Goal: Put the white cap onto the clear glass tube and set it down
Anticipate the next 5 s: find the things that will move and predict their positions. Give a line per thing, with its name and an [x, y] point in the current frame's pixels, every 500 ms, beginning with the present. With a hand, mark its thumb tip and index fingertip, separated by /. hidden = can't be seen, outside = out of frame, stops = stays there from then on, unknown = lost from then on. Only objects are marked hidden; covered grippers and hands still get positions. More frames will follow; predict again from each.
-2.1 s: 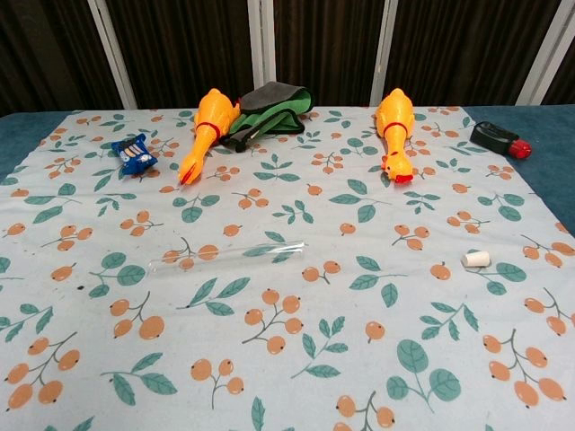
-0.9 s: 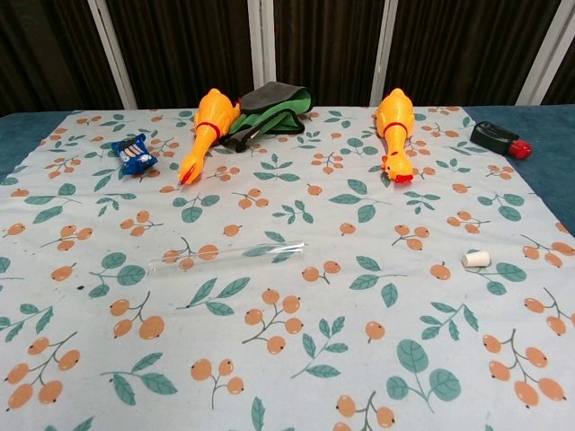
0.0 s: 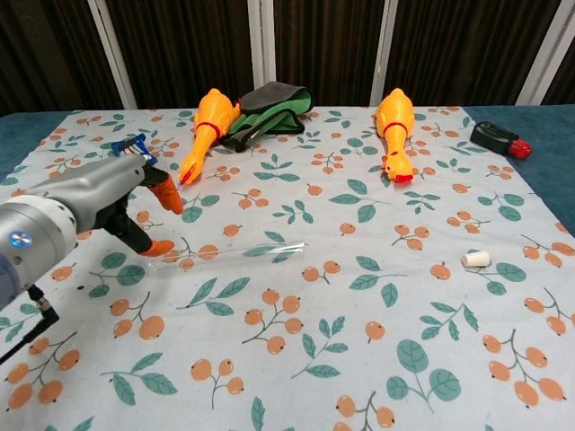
clear glass tube: [226, 257] [226, 257] [226, 257] [226, 254] [225, 236] [216, 183] [176, 132] [152, 98] [158, 100] [159, 94] [160, 89]
left robot hand: [172, 244]/[180, 211] [205, 259]/[210, 233] [218, 264]/[220, 247] [216, 262]/[217, 248] [211, 242]/[213, 230] [192, 193]/[196, 179] [150, 146]/[156, 131] [122, 113]/[130, 98] [128, 115]/[136, 99] [130, 109]/[138, 94] [131, 103]/[139, 88]
right robot hand: outside outside outside outside outside outside outside [543, 257]/[509, 196] [520, 268]/[492, 222] [490, 270]/[472, 237] [482, 270]/[472, 246]

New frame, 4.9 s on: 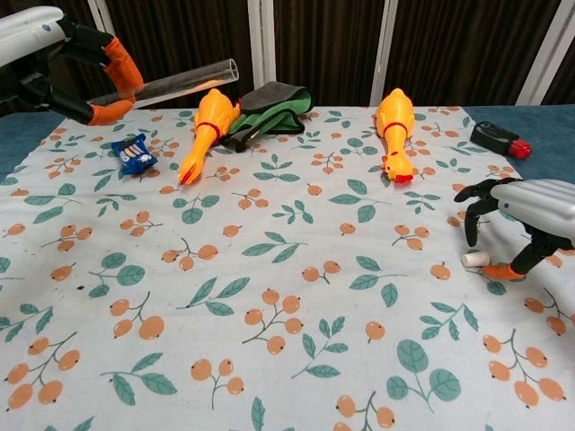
clear glass tube: [161, 88] [158, 91] [161, 93] [161, 93] [200, 106] [244, 122] [265, 130] [284, 126] [293, 127] stops
white cap: [476, 260] [476, 260] [476, 257] [474, 252] [482, 184] [489, 102] [454, 75] [401, 75] [384, 75] stops
left robot hand: [131, 103]/[139, 88] [128, 104]/[137, 90] [132, 106]/[140, 92] [132, 106]/[140, 92] [169, 122]/[177, 107] [218, 137]/[224, 121] [245, 144]/[249, 130] [268, 138]/[270, 124] [279, 139]/[279, 127] stops
right robot hand: [482, 269]/[472, 245] [480, 270]/[472, 249] [482, 265]/[477, 248] [479, 261]/[475, 243] [486, 195]/[484, 175] [491, 115]/[491, 92] [457, 87]/[455, 63] [405, 86]/[400, 63] [389, 86]/[385, 63] [394, 87]/[391, 65] [392, 91]/[388, 67]

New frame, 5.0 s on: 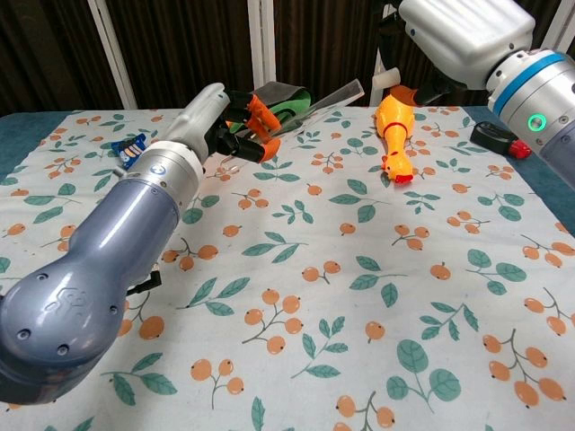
clear glass tube: [292, 128] [295, 131] [298, 134] [307, 134] [313, 133] [314, 131] [294, 143] [256, 193] [233, 228] [226, 242] [226, 242]
white cap: [386, 79] [380, 84] [377, 90] [379, 91] [381, 88] [385, 89] [367, 111] [329, 179] [309, 230] [302, 236] [302, 236]
left robot hand: [278, 140]/[277, 127] [281, 144]/[279, 131] [285, 146]/[283, 133] [294, 148]/[292, 135] [301, 147]/[298, 135] [302, 145]/[300, 133] [282, 158]/[281, 145] [241, 203]/[243, 189] [225, 233]/[227, 218] [200, 235]/[208, 175] [162, 211]/[172, 139]
right robot hand: [392, 91]/[388, 67] [386, 95]/[382, 72] [384, 101]/[379, 78] [384, 101]/[379, 79] [385, 98]/[380, 78] [389, 104]/[359, 31] [416, 112]/[380, 27] [436, 102]/[402, 15] [438, 98]/[406, 6] [451, 104]/[422, 11] [498, 142]/[477, 30]

